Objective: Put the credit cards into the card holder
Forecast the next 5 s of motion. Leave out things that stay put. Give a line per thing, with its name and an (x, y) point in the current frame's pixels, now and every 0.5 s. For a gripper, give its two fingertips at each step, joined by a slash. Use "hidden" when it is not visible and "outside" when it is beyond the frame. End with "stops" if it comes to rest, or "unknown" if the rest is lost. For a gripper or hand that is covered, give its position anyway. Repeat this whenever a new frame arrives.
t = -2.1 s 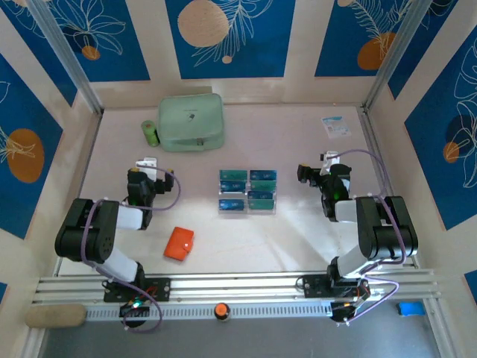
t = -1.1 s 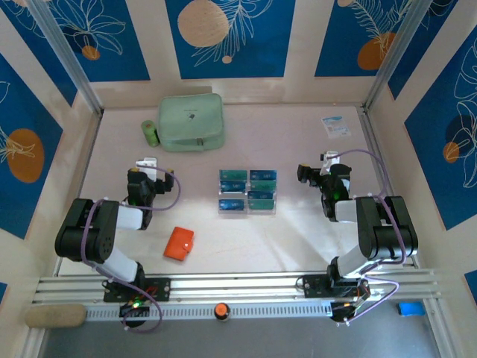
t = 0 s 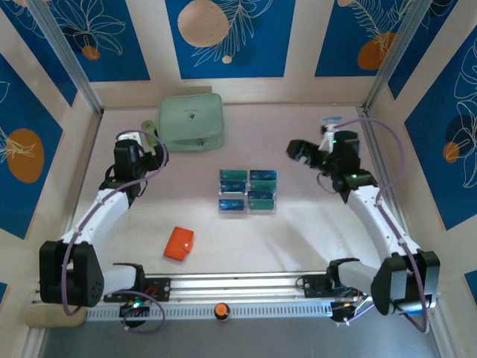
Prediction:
clear stand with blue and green cards: (247, 192) (247, 192) (247, 192) (249, 184) (253, 166) (257, 159) stops
robot's left gripper: (134, 156)/(160, 149) (141, 168)/(165, 159) (143, 171)/(166, 160) (143, 171)/(166, 160) (143, 171)/(166, 161) (143, 177)/(167, 166) (148, 190)/(171, 178) (148, 190)/(171, 178) (149, 193)/(171, 181) stops
robot's right gripper: (291, 145)/(312, 152) (231, 218)/(251, 214) (214, 223)/(234, 218) (218, 217)/(238, 212) (222, 194)/(242, 191) (223, 187)/(242, 183) (201, 212)/(212, 213) (196, 229)/(207, 231) (188, 233)/(198, 234) (187, 235)/(197, 237) (190, 235)/(190, 236)

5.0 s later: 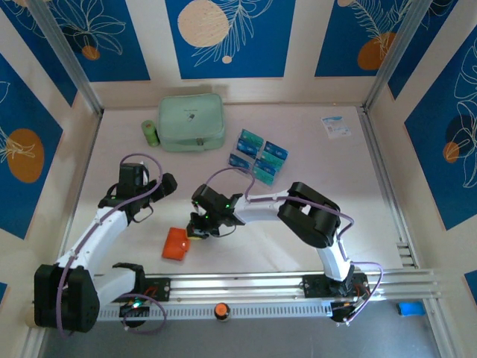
red card holder wallet: (176, 244) (204, 210) (216, 190) (218, 179) (220, 169) (221, 163) (221, 163) (217, 167) (213, 175) (213, 179) (209, 186)
robot's left gripper: (150, 195)/(171, 183) (157, 196)/(177, 185) (173, 182)/(190, 170) (201, 164)/(213, 154) (214, 154)/(221, 147) (218, 149)/(221, 146) (220, 150)/(222, 148) (219, 153)/(220, 153) (211, 162)/(212, 162) (209, 167)/(211, 166) (209, 173)/(211, 172)
robot's right gripper: (190, 235)/(190, 235) (211, 206)/(211, 206) (225, 183)/(225, 183) (229, 163)/(229, 164) (230, 160)/(230, 160) (234, 156)/(234, 156) (234, 156)/(234, 156) (236, 160)/(240, 163) (224, 180)/(235, 181) (216, 176)/(227, 177) (217, 185)/(223, 185)

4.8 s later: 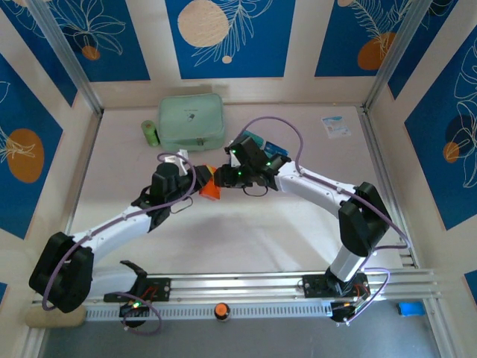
red card holder wallet: (210, 183) (207, 190) (211, 186) (215, 177) (218, 169) (220, 164) (220, 160) (221, 157) (223, 159) (228, 172) (228, 191)
robot's left gripper: (209, 171)/(211, 170) (209, 177)/(211, 176) (210, 174)/(211, 173) (211, 166)/(212, 165) (214, 158)/(214, 157) (213, 153)/(213, 152) (215, 150)/(214, 149) (214, 147)/(214, 146) (216, 147)/(216, 145) (215, 163)/(217, 149) (207, 163)/(227, 156)
robot's right gripper: (218, 181)/(226, 181) (217, 190)/(218, 190) (244, 212)/(244, 212) (240, 185)/(254, 189) (226, 169)/(237, 173) (235, 167)/(239, 170) (232, 163)/(235, 167) (231, 158)/(233, 163) (231, 161)/(231, 162) (237, 173)/(237, 173) (239, 195)/(239, 196)

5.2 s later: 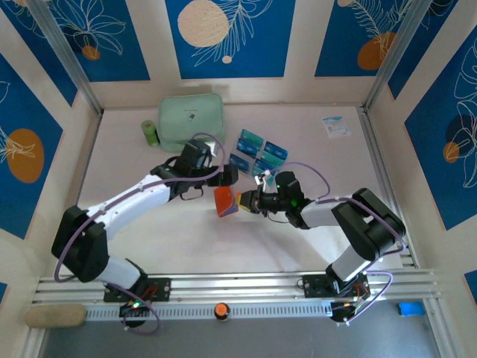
red card holder wallet: (226, 201) (226, 201) (226, 201) (225, 205) (220, 208) stops
robot's left gripper: (210, 175)/(234, 174) (209, 187)/(234, 192) (205, 187)/(230, 193) (196, 191)/(221, 199) (187, 198)/(211, 207) (185, 201)/(209, 210) (185, 201)/(209, 210) (183, 200)/(208, 209) (184, 198)/(209, 206) (185, 199)/(210, 206) (183, 204)/(208, 211)
robot's right gripper: (236, 200)/(236, 200) (235, 202)/(235, 202) (235, 201)/(235, 201) (240, 205)/(240, 205) (238, 210)/(238, 211) (240, 210)/(245, 214) (244, 200)/(248, 202) (232, 201)/(235, 201) (230, 204)/(231, 204) (245, 209)/(245, 209) (246, 209)/(247, 209)

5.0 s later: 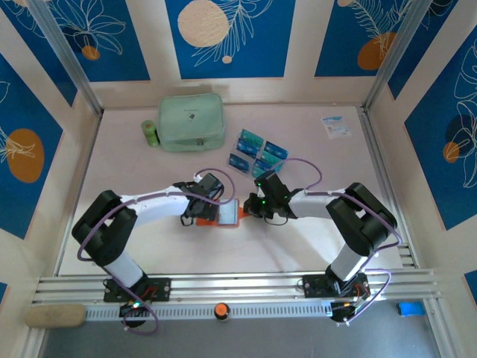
robot's left gripper: (183, 205)/(208, 211) (184, 204)/(209, 210) (183, 203)/(209, 207) (179, 206)/(205, 211) (179, 207)/(205, 212) (186, 205)/(211, 209) (183, 206)/(209, 209) (185, 206)/(211, 209) (187, 206)/(213, 209) (193, 205)/(217, 207) (193, 211)/(215, 213)
robot's right gripper: (246, 209)/(247, 209) (248, 211)/(248, 211) (231, 203)/(231, 204) (224, 208)/(224, 208) (229, 208)/(229, 208) (233, 211)/(233, 211) (232, 210)/(232, 210) (233, 207)/(233, 207) (233, 208)/(234, 208) (229, 208)/(229, 209) (228, 209)/(228, 209)

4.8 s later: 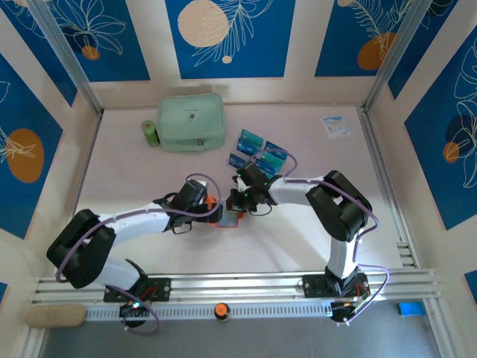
robot's right gripper: (228, 209)/(228, 209) (227, 204)/(229, 204) (228, 207)/(232, 208) (228, 206)/(234, 207) (238, 212)/(243, 212) (244, 207)/(246, 207) (238, 199)/(241, 200) (232, 201)/(232, 201) (232, 204)/(232, 204) (228, 204)/(228, 204) (228, 204)/(228, 204)

